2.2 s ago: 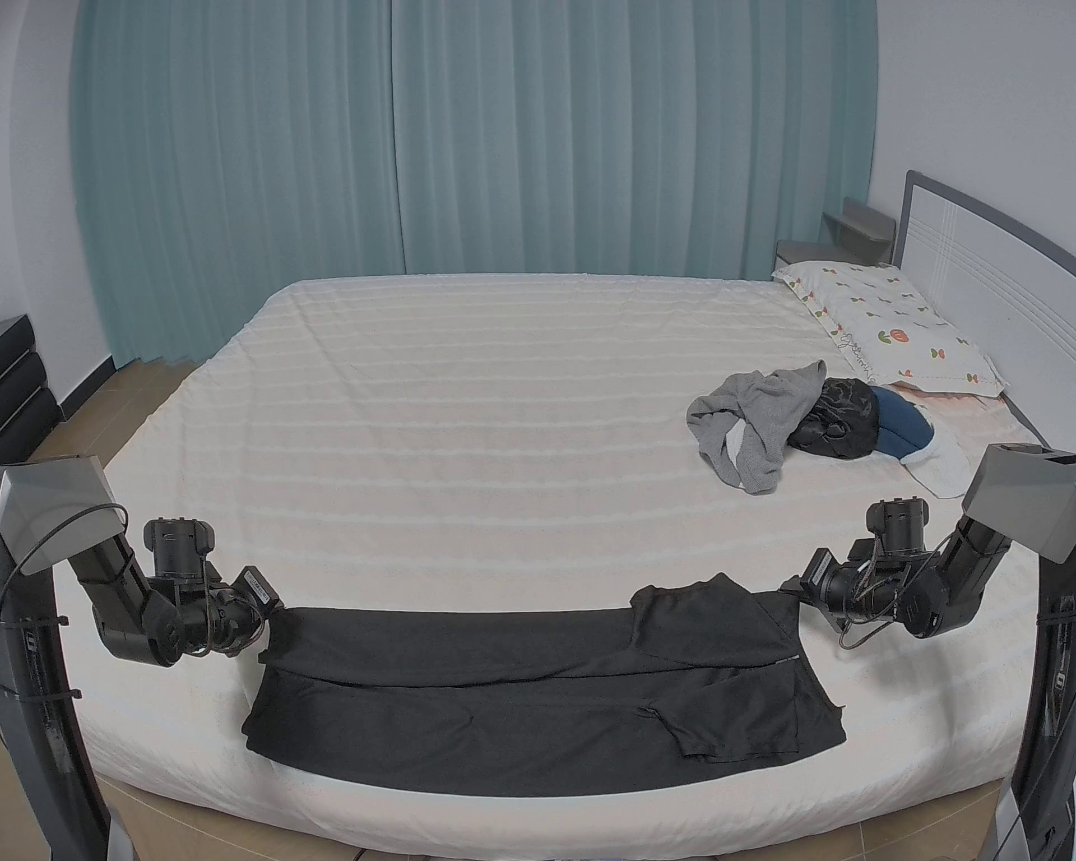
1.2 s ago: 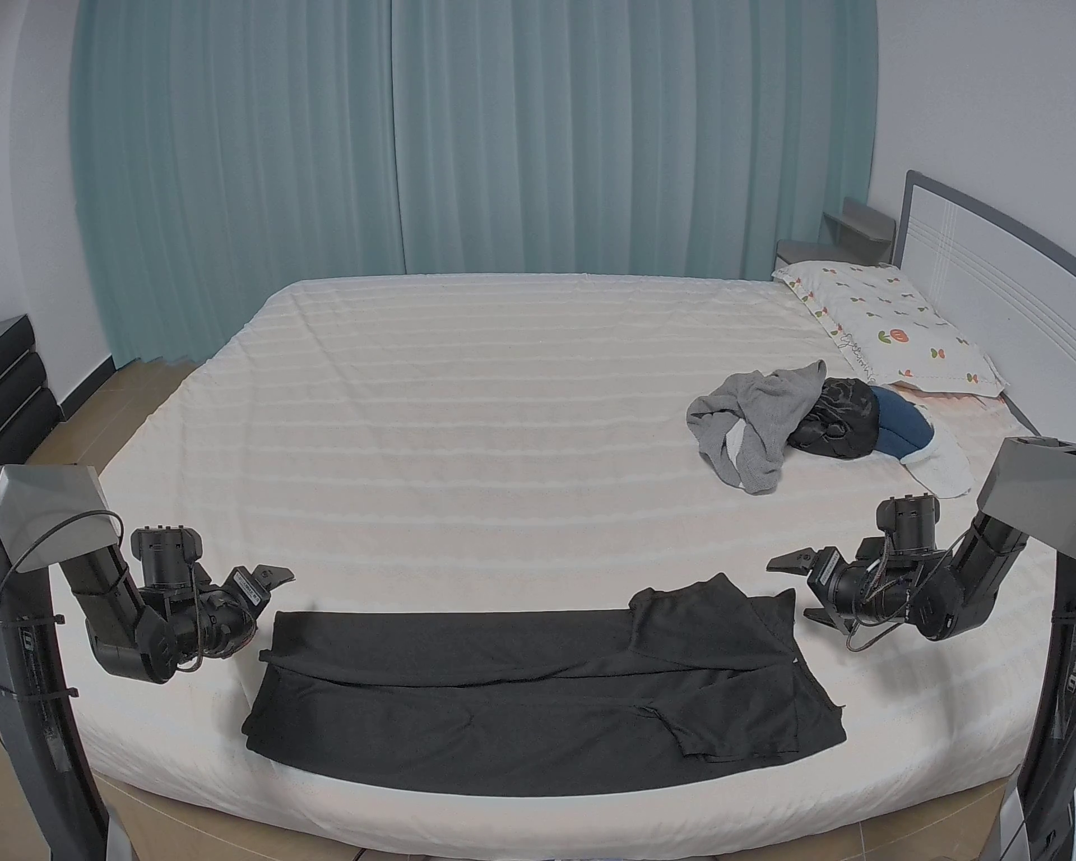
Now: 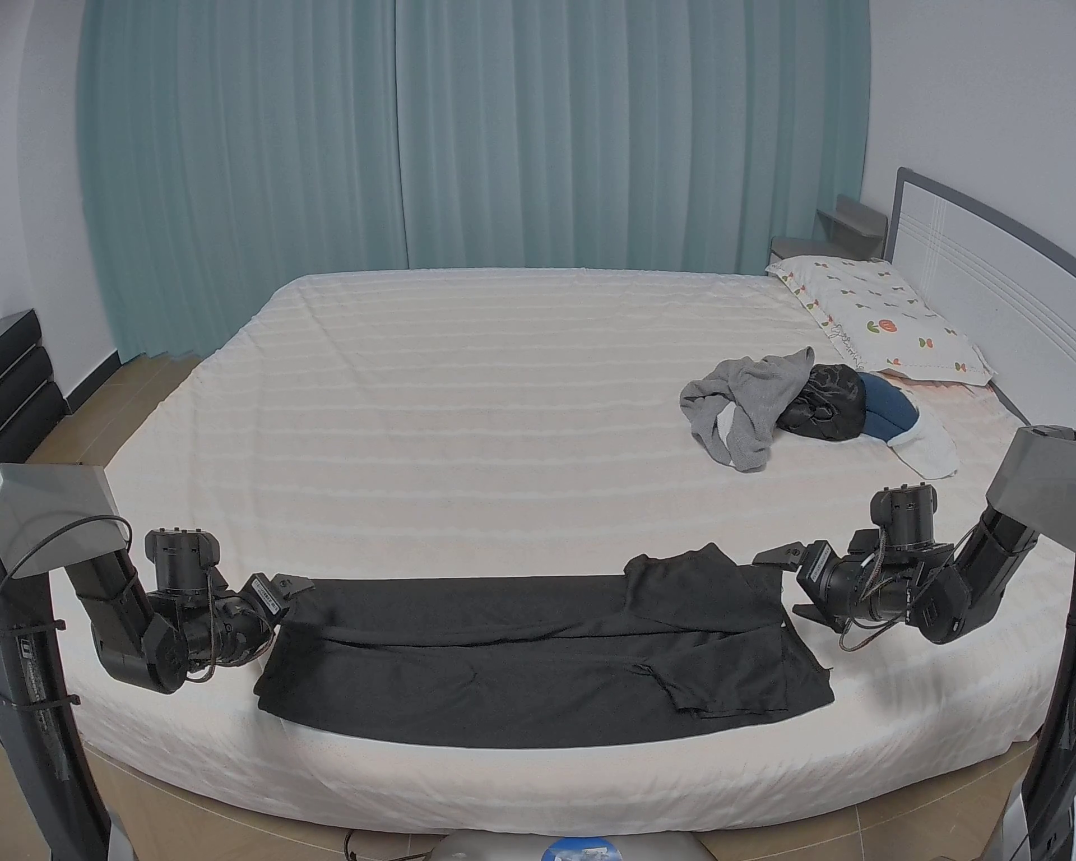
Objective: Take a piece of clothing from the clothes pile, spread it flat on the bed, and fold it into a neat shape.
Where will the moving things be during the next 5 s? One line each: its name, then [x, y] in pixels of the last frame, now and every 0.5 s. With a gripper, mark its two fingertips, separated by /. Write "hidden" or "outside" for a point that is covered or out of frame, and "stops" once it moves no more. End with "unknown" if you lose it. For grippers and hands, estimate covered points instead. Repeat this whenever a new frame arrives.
black T-shirt: [548, 654] [548, 654] [548, 654] [548, 654] [548, 653] [544, 646] [535, 631] [548, 656] stops
robot's left gripper: [274, 631]/[311, 586] [283, 600]/[285, 598] [282, 597]/[284, 594] [282, 597]/[284, 594] [282, 596]/[284, 593] [277, 562]/[280, 559] [270, 514]/[272, 510] [277, 595]/[280, 592] [271, 623]/[295, 599] [251, 599]/[293, 552] [285, 593]/[322, 557]
robot's right gripper: [757, 554]/[795, 601] [731, 559]/[777, 607] [709, 580]/[756, 628] [712, 579]/[756, 628] [737, 605]/[739, 607] [745, 561]/[747, 564] [754, 519]/[757, 522] [755, 600]/[758, 602] [743, 606]/[769, 627] [771, 542]/[809, 592] [783, 525]/[814, 579]

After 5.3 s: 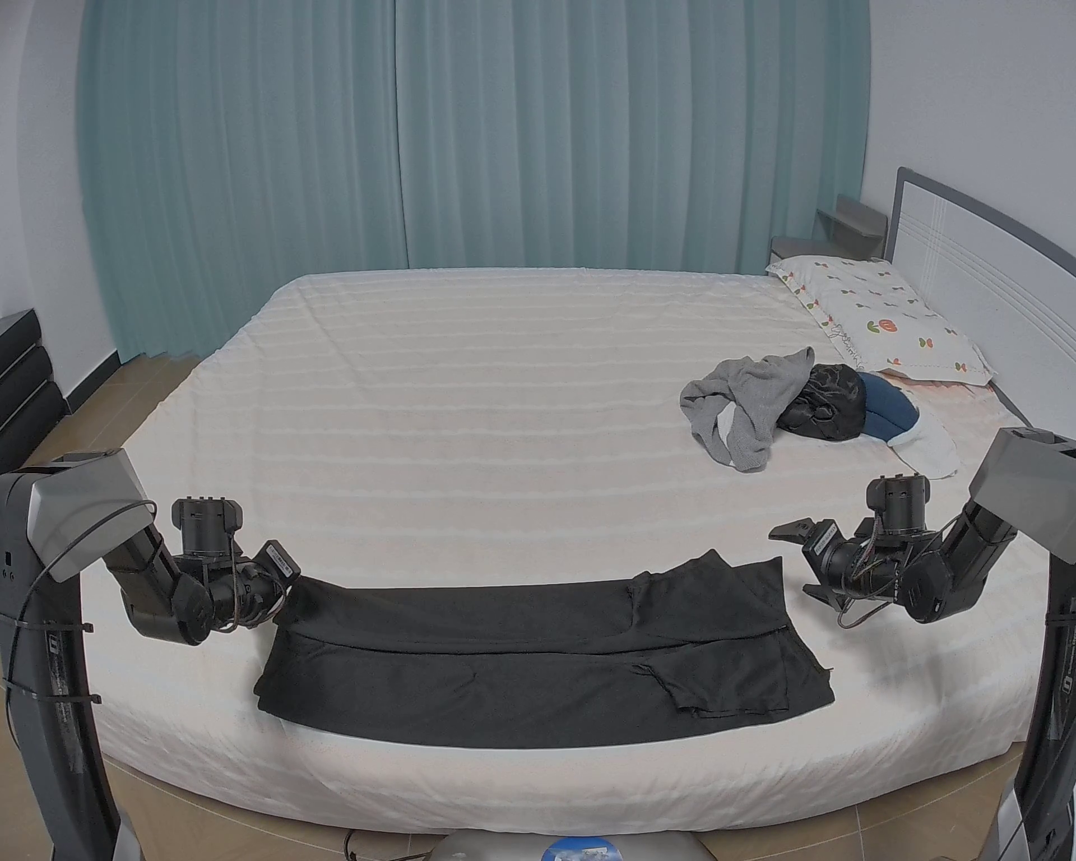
black T-shirt: [548, 658] [548, 657] [548, 656] [548, 654] [548, 644] [548, 634] stops
robot's left gripper: [296, 578]/[298, 575] [290, 575]/[292, 572] [287, 574]/[289, 572] [269, 597]/[305, 549] [258, 609]/[290, 554] [252, 619]/[285, 564] stops
robot's right gripper: [775, 528]/[807, 580] [771, 542]/[786, 566] [780, 554]/[782, 557] [770, 537]/[796, 580] [769, 561]/[804, 613] [749, 596]/[790, 641] [738, 609]/[774, 646] [760, 641]/[763, 643] [738, 617]/[781, 656] [759, 639]/[766, 646] [770, 639]/[772, 641]

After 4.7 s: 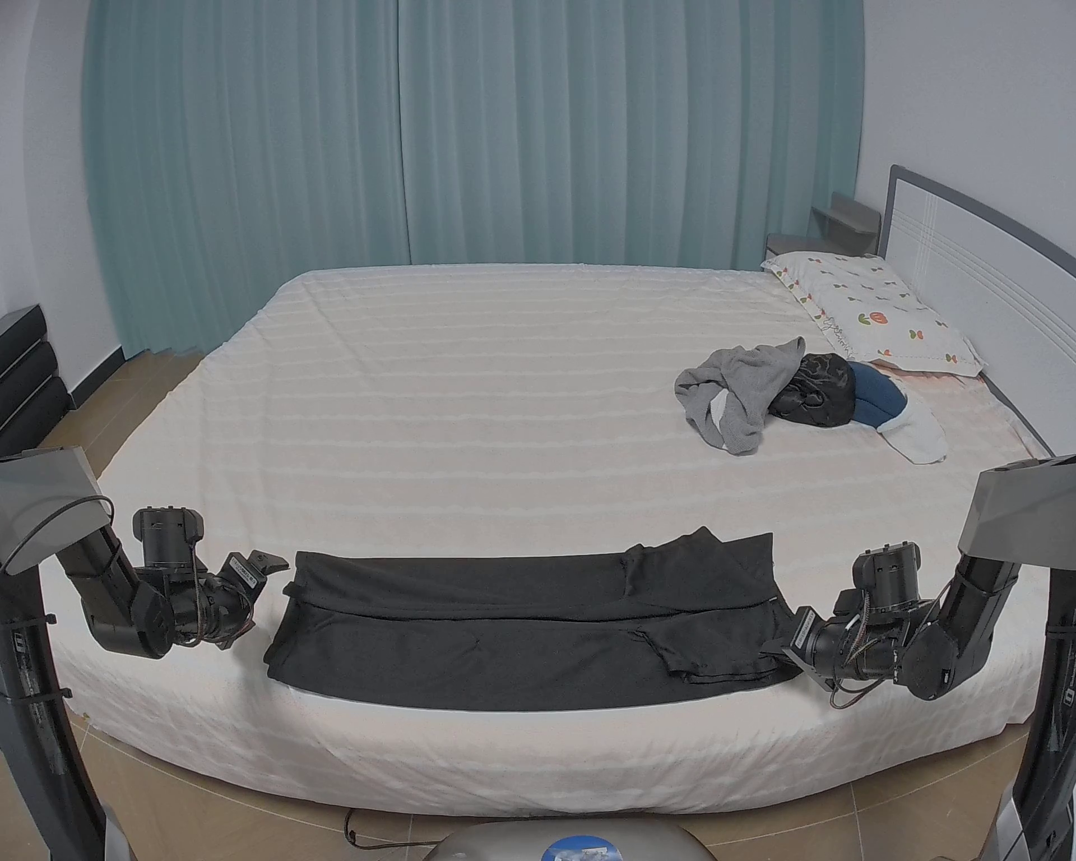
black T-shirt: [548, 626] [548, 626] [548, 626] [548, 648] [548, 661] stops
robot's left gripper: [252, 621]/[285, 566] [252, 621]/[285, 566] [249, 616]/[282, 560] [248, 609]/[281, 553] [265, 583]/[297, 529] [287, 595]/[324, 555] [291, 576]/[294, 573] [282, 571]/[284, 568] [264, 592]/[300, 544] [283, 613]/[329, 582] [276, 626]/[329, 602]
robot's right gripper: [765, 641]/[767, 643] [768, 639]/[775, 644] [768, 584]/[808, 627] [787, 555]/[823, 601] stops

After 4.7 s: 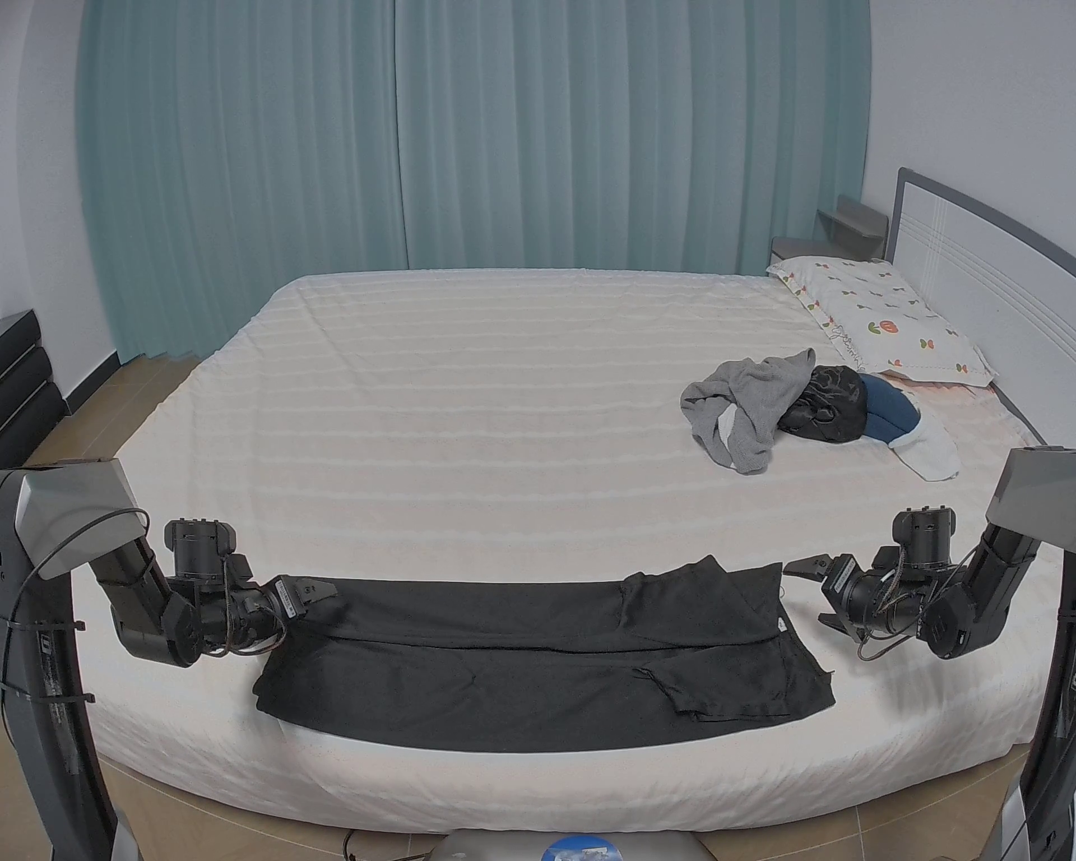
black T-shirt: [546, 659] [546, 659] [546, 659] [546, 657] [544, 644] [541, 631] [532, 632] stops
robot's left gripper: [282, 620]/[331, 591] [274, 631]/[328, 613] [298, 629]/[302, 628] [296, 622]/[300, 621] [294, 607]/[298, 605] [296, 604]/[300, 602] [296, 598]/[300, 596] [294, 600]/[298, 598] [273, 613]/[324, 587] [292, 603]/[296, 601] [285, 586]/[289, 584]

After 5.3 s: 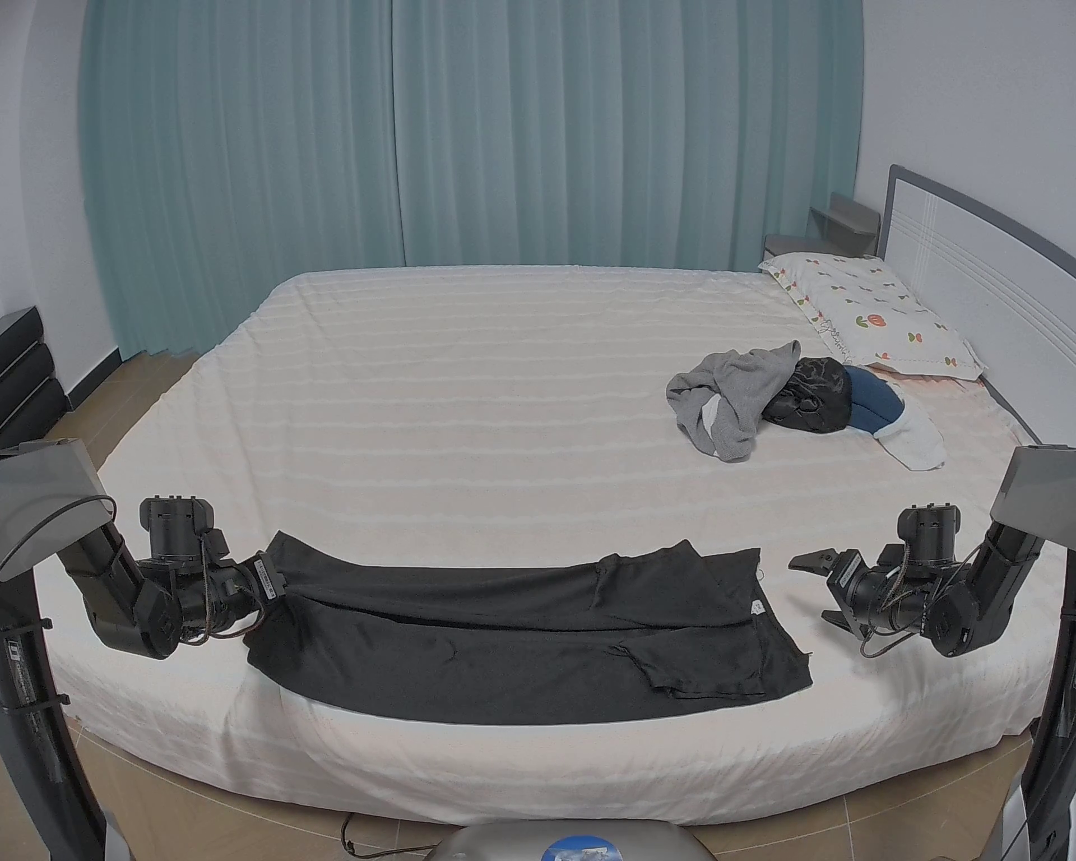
black T-shirt: [526, 636] [529, 637] [530, 637] [530, 637] [530, 635] [530, 622] [530, 611] [503, 609] [474, 610] [430, 609] [399, 615]
robot's left gripper: [280, 582]/[284, 581] [273, 600]/[318, 581] [266, 605]/[327, 591] [287, 604]/[304, 600] [288, 592]/[292, 591] [289, 590]/[293, 589] [295, 575]/[299, 574] [310, 567]/[314, 566] [361, 555]/[365, 554] [412, 548]/[417, 547] [454, 554]/[459, 553]
robot's right gripper: [795, 557]/[826, 606] [794, 557]/[825, 607] [795, 557]/[826, 606] [795, 556]/[826, 605] [796, 555]/[826, 605] [796, 554]/[826, 604] [796, 554]/[826, 605] [796, 554]/[826, 604] [789, 558]/[820, 607] [780, 565]/[812, 614] [776, 569]/[809, 617]

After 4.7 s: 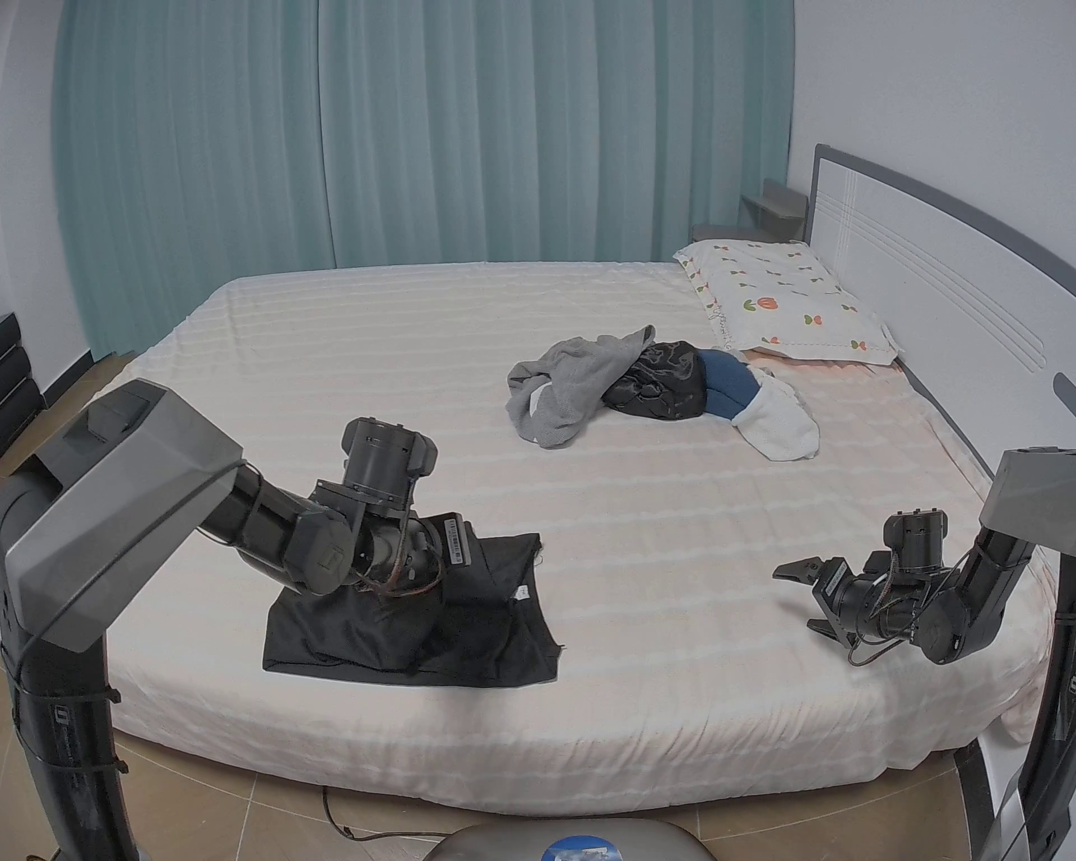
black T-shirt: [410, 609] [392, 619] [392, 619] [392, 619] [394, 619] [423, 620] [494, 622] [565, 624] [582, 627] stops
robot's left gripper: [437, 549]/[442, 548] [455, 559]/[469, 556] [441, 552]/[516, 519] [429, 537]/[499, 493] [389, 578]/[435, 514] [343, 596]/[375, 528] [329, 589]/[354, 520] stops
robot's right gripper: [778, 566]/[811, 615] [775, 570]/[808, 618] [773, 571]/[806, 619] [773, 572]/[806, 620] [754, 586]/[792, 631] [709, 599]/[759, 637] [649, 606]/[713, 632] [636, 607]/[707, 627] [632, 611]/[705, 625] [634, 620]/[708, 628] [621, 610]/[695, 619]

